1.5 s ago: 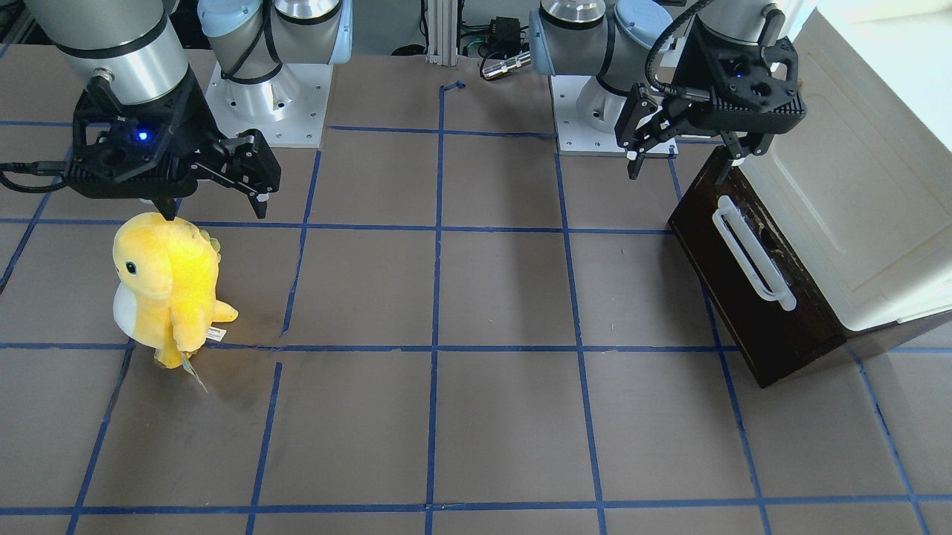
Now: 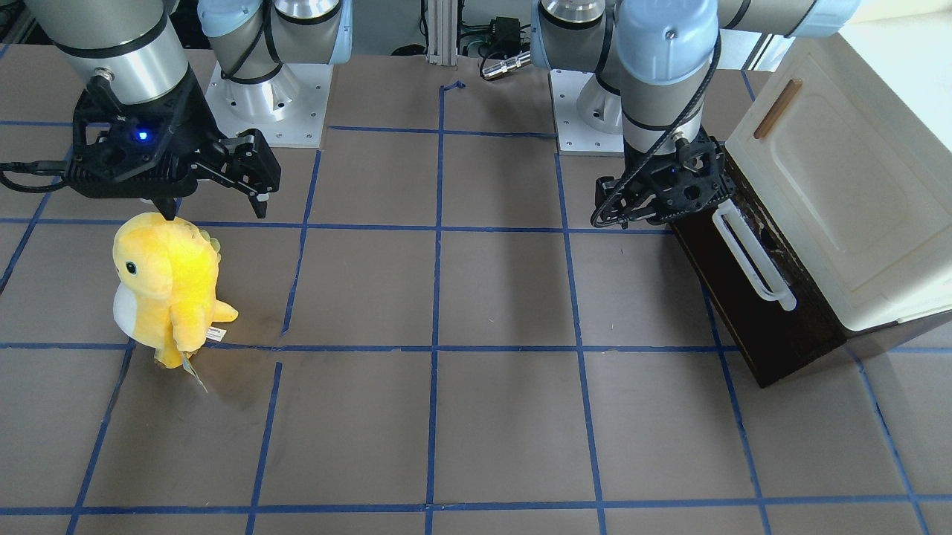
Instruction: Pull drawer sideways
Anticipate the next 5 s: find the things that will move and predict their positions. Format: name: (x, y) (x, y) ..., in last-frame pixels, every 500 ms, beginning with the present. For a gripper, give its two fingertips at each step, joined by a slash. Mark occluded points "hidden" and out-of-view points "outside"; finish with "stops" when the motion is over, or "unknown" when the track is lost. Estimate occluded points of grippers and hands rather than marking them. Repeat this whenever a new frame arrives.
robot's left gripper: (690, 202)/(631, 225) (711, 211)/(655, 238) (724, 217)/(674, 246) (735, 227)/(689, 252) (740, 230)/(698, 252) (739, 232)/(700, 252) (747, 231)/(708, 252) (752, 233)/(715, 253) (754, 234)/(721, 252) (756, 235)/(727, 251) (754, 237)/(731, 250)

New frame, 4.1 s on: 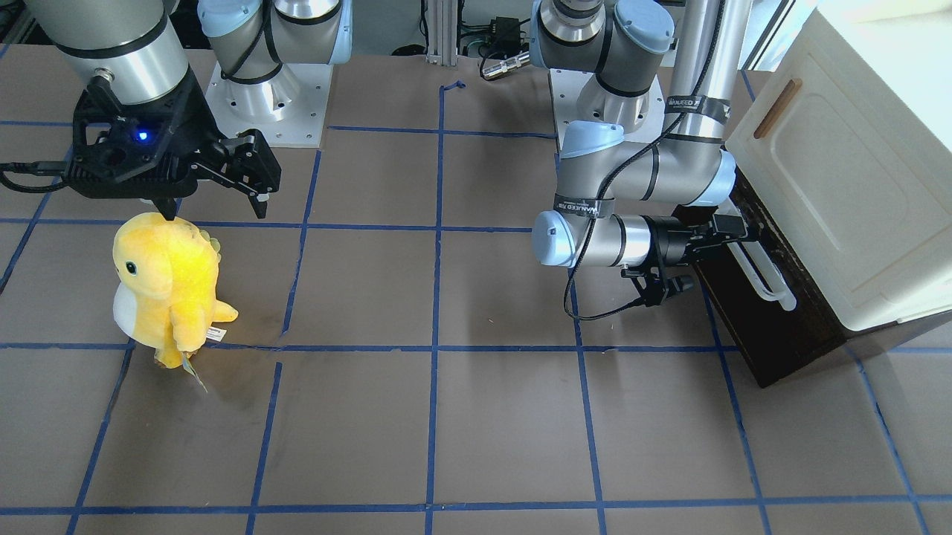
dark wooden drawer with white handle: (809, 254) (809, 254) (809, 254) (809, 254) (809, 254) (808, 254) (806, 256) (794, 258) (782, 261) (774, 262) (767, 264)
robot's left gripper: (754, 234)/(722, 252) (756, 236)/(728, 251) (754, 238)/(731, 250) (751, 240)/(736, 248) (748, 242)/(739, 247) (748, 242)/(739, 247) (745, 244)/(736, 248) (733, 247)/(725, 252) (720, 251)/(711, 256) (709, 252)/(700, 257) (700, 253)/(692, 258)

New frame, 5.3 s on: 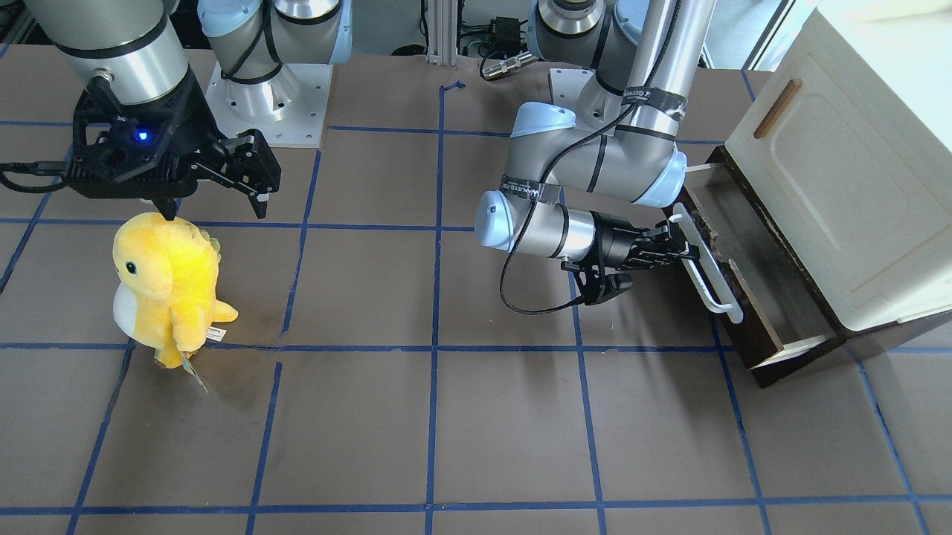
robot's left gripper: (699, 254)/(690, 259) (694, 255)/(685, 260) (690, 254)/(680, 259) (695, 250)/(674, 261) (685, 256)/(657, 270) (652, 254)/(614, 270) (644, 224)/(579, 245) (671, 189)/(600, 202) (684, 185)/(612, 186) (688, 187)/(616, 181) (700, 190)/(627, 180)

